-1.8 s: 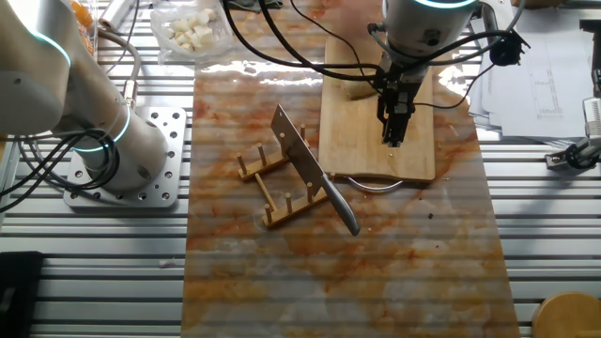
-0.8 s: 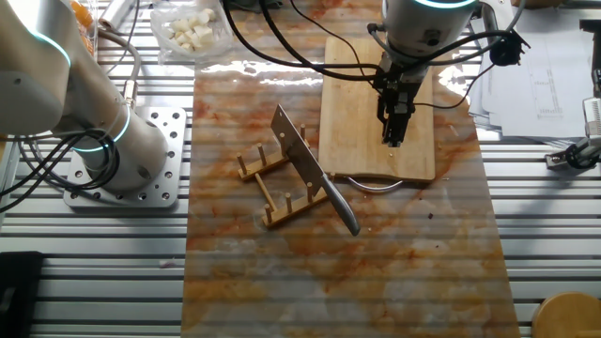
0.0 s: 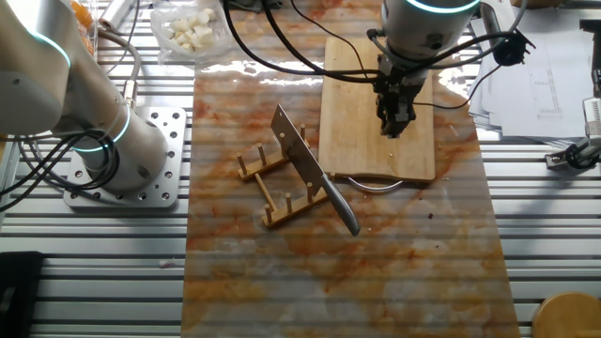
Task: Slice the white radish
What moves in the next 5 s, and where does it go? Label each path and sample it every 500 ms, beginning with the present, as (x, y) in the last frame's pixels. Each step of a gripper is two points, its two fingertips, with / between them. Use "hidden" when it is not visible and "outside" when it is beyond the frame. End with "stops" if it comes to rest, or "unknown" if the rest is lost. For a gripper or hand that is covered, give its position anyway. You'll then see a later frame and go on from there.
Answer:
gripper: (381, 102)/(386, 132) (383, 115)/(384, 122) (383, 118)/(383, 118) (383, 118)/(383, 118) (383, 119)/(383, 119) (383, 119)/(383, 119) (383, 119)/(383, 119) (383, 119)/(383, 119) (383, 119)/(383, 119) (378, 120)/(378, 120) (361, 123)/(364, 124)

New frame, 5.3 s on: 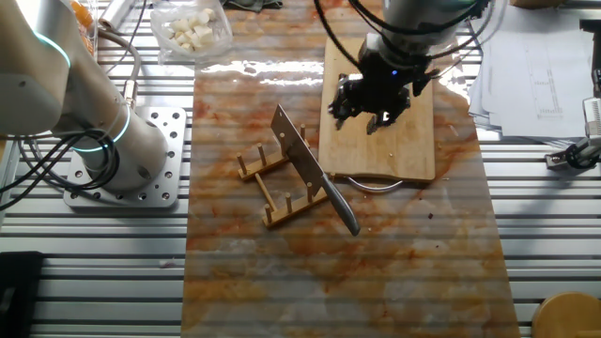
gripper: (344, 128)/(361, 131) (310, 160)/(339, 155) (297, 178)/(325, 168) (294, 175)/(323, 166) (302, 177)/(331, 168) (312, 180)/(341, 171) (312, 178)/(342, 170) (308, 162)/(337, 155) (309, 162)/(338, 154) (312, 163)/(340, 155) (297, 159)/(325, 151)

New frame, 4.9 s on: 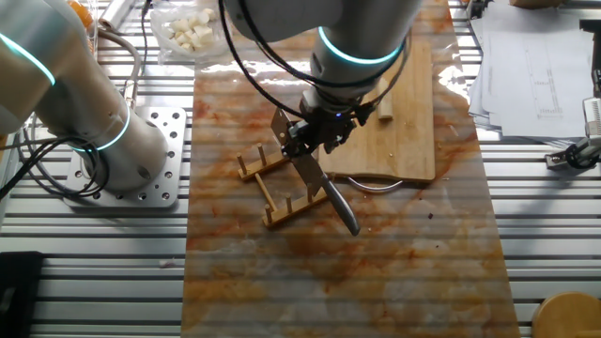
steel cleaver: (310, 164) (310, 164) (310, 164) (310, 164) (310, 164) (310, 164) (310, 164) (310, 165) (311, 167) (308, 157) (305, 144)
gripper: (297, 159)/(325, 151) (295, 162)/(322, 153) (295, 165)/(322, 157) (295, 167)/(322, 159) (296, 169)/(322, 161) (294, 170)/(320, 161) (295, 170)/(318, 163) (300, 169)/(310, 166) (303, 168)/(306, 167) (303, 160)/(304, 160) (296, 137)/(297, 137)

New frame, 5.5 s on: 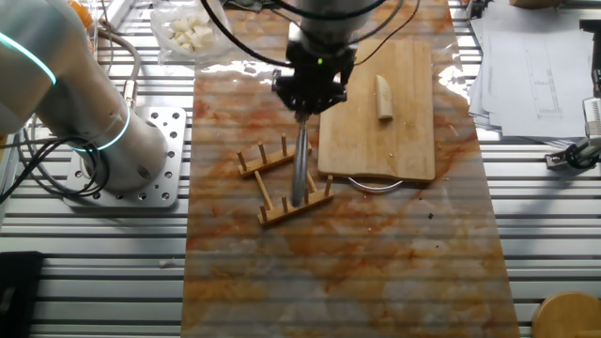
steel cleaver: (301, 131) (315, 97) (336, 71) (362, 57) (382, 63) (383, 65) stops
gripper: (302, 118)/(302, 118) (319, 95)/(320, 96) (345, 70)/(345, 71) (368, 63)/(368, 63) (387, 73)/(387, 73) (383, 73)/(384, 73) (387, 73)/(387, 74) (385, 76)/(385, 77) stops

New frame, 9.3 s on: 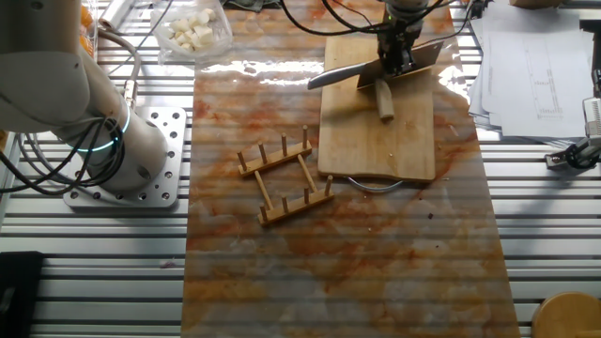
steel cleaver: (384, 68) (386, 64) (391, 59) (380, 65) (369, 70) (373, 69) (377, 68) (375, 69) (378, 64) (380, 59) (383, 59)
gripper: (386, 77)/(386, 77) (388, 71)/(388, 71) (391, 69)/(392, 70) (376, 81)/(376, 81) (371, 79)/(371, 79) (376, 77)/(376, 77) (380, 76)/(381, 76) (369, 82)/(369, 82) (369, 79)/(369, 79) (378, 67)/(378, 67) (388, 72)/(389, 72)

